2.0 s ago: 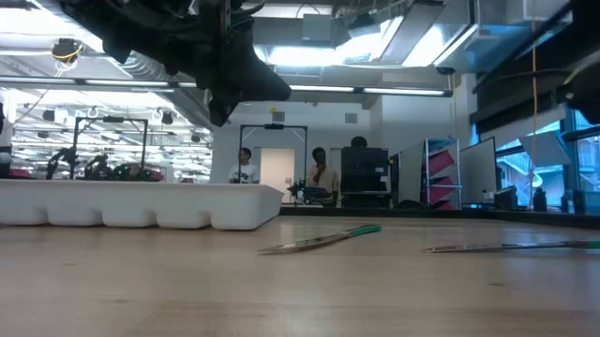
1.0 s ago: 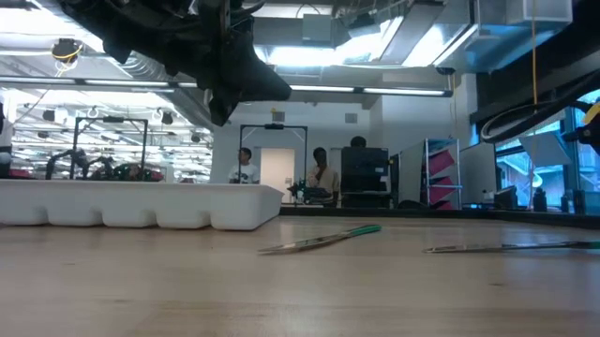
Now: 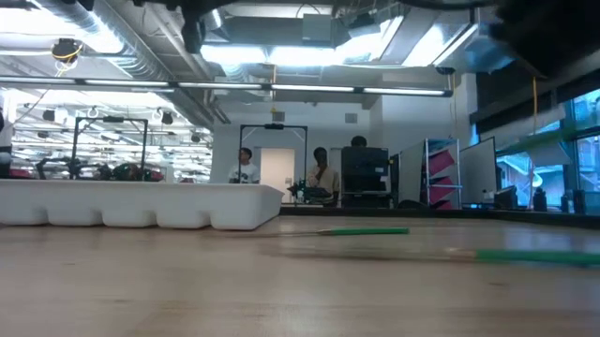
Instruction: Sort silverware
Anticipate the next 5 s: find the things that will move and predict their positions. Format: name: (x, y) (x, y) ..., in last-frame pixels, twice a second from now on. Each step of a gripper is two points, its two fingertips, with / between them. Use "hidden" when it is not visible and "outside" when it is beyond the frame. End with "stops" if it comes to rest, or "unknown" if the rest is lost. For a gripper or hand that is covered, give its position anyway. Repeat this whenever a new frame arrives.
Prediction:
gold spoon: (548, 139) (328, 58) (294, 98) (273, 122) (273, 122) (270, 127) (207, 131) (152, 164) hidden hidden hidden
robot's left gripper: outside outside (239, 79)/(241, 74) (277, 112)/(285, 96) (279, 112)/(282, 106) (292, 111)/(292, 111) (254, 117)/(254, 116) (148, 156)/(148, 155) (146, 189)/(149, 188) (165, 167)/(173, 161) (211, 112)/(215, 103)
robot's right gripper: outside (298, 80)/(298, 81) (272, 119)/(272, 119) (271, 116)/(271, 116) (271, 115)/(271, 116) (271, 116)/(271, 117) (266, 108)/(272, 121) (265, 107)/(272, 122) (265, 106)/(272, 122) (271, 82)/(273, 100) (330, 170)/(331, 176)

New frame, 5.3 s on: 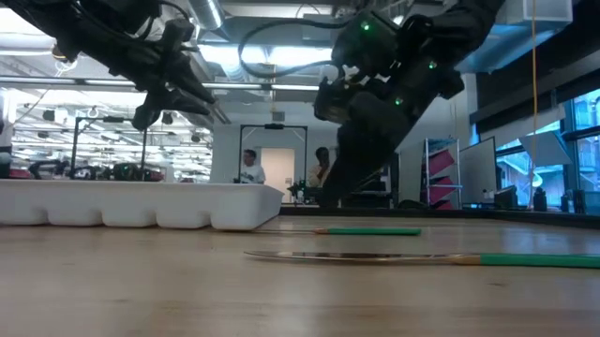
gold knife with green handle: (321, 231) (324, 232) (330, 233) (353, 237) (372, 236) (384, 237) (384, 237) (384, 237) (384, 236) (381, 237) (377, 239)
robot's right gripper: (320, 203)/(320, 206) (324, 235)/(323, 236) (347, 255)/(347, 255) (372, 258)/(371, 258) (387, 232)/(386, 233) (405, 208)/(404, 208) (392, 191)/(387, 192) (414, 236)/(402, 236) (409, 252)/(401, 250) (405, 253)/(405, 253) (399, 245)/(399, 245)

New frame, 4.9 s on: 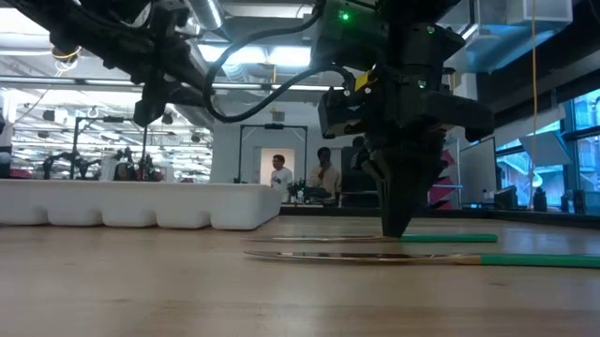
gold knife with green handle: (377, 239) (379, 239) (354, 222) (340, 221) (337, 236) stops
robot's left gripper: (211, 107)/(214, 97) (212, 121)/(216, 110) (214, 115)/(216, 102) (199, 105)/(200, 90) (243, 85)/(241, 71) (349, 71)/(350, 59) (372, 8)/outside (342, 110)/(344, 104) (330, 181)/(329, 177) (364, 157)/(366, 149) (332, 215)/(331, 212)
robot's right gripper: (400, 246)/(400, 246) (400, 244)/(400, 244) (361, 209)/(361, 209) (354, 204)/(354, 204) (405, 167)/(405, 168) (403, 76)/(403, 76) (483, 62)/(482, 62) (557, 92)/(556, 92) (500, 10)/(500, 10) outside outside

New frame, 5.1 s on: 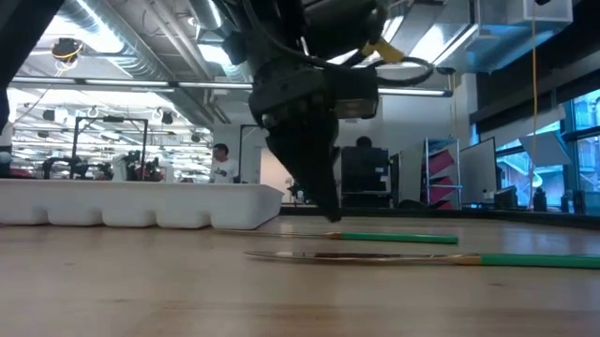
gold knife with green handle: (337, 236) (336, 235) (334, 234) (333, 234) (333, 234) (332, 234) (337, 233) (353, 223) (367, 217) (368, 223) (368, 226)
robot's left gripper: (335, 220)/(334, 217) (336, 230)/(336, 230) (335, 226)/(336, 226) (341, 219)/(341, 221) (328, 241)/(327, 243) (324, 244)/(324, 245) (336, 242)/(336, 241) (363, 217)/(363, 217) (378, 209)/(378, 209) (380, 217)/(380, 217) (381, 218)/(381, 218)
robot's right gripper: outside outside outside outside outside outside outside outside outside (504, 36)/(503, 37) (481, 98)/(480, 98)

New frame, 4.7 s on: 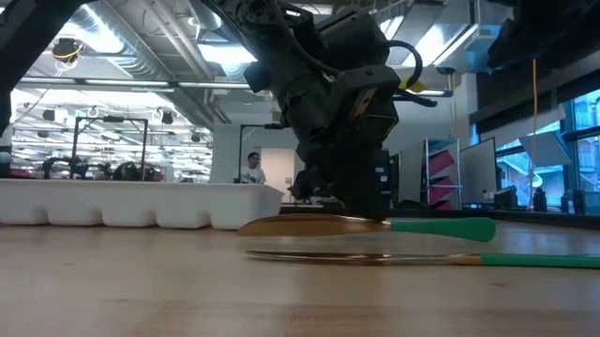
gold knife with green handle: (368, 226) (368, 226) (367, 227) (367, 227) (367, 227) (366, 227) (366, 227) (348, 194) (326, 152) (304, 110) hidden
robot's left gripper: (381, 218)/(381, 218) (381, 218)/(381, 218) (380, 218)/(381, 218) (380, 218)/(381, 218) (381, 218)/(381, 218) (379, 224)/(385, 218) (371, 237)/(374, 236) (371, 242)/(371, 241) (369, 228)/(370, 228) (344, 115)/(344, 115) (215, 140)/(215, 140)
robot's right gripper: (491, 64)/(490, 64) (489, 125)/(484, 128) (498, 201)/(479, 204) (482, 234)/(464, 235) (479, 256)/(477, 256) (476, 249)/(473, 249) (477, 247)/(474, 247) (479, 247)/(470, 247) (469, 185)/(455, 185) (457, 77)/(451, 82) (472, 28)/(467, 39)

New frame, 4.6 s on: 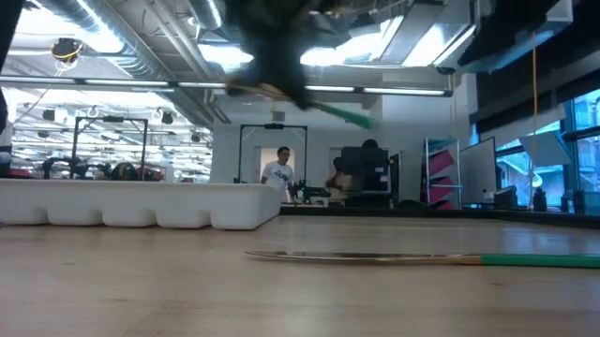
gold knife with green handle: (445, 258) (445, 258) (445, 258) (445, 258) (445, 258) (445, 258) (442, 258) (429, 260) (391, 260) (348, 252) (315, 246)
robot's left gripper: (314, 108)/(314, 108) (221, 159)/(221, 159) (211, 199)/(214, 199) (214, 187)/(224, 185) (266, 96)/(273, 88) (294, 67)/(299, 53) (341, 94)/(347, 79) (340, 113)/(347, 98) (339, 107)/(345, 92) (314, 154)/(316, 139) (324, 200)/(328, 191)
robot's right gripper: (462, 61)/(457, 68) (472, 27)/(468, 39) (469, 36)/(464, 45) (474, 49)/(466, 60) (516, 86)/(502, 105) outside/(582, 205) outside/(593, 273) outside (584, 282)/(583, 282) (468, 250)/(467, 250) (436, 238)/(436, 238)

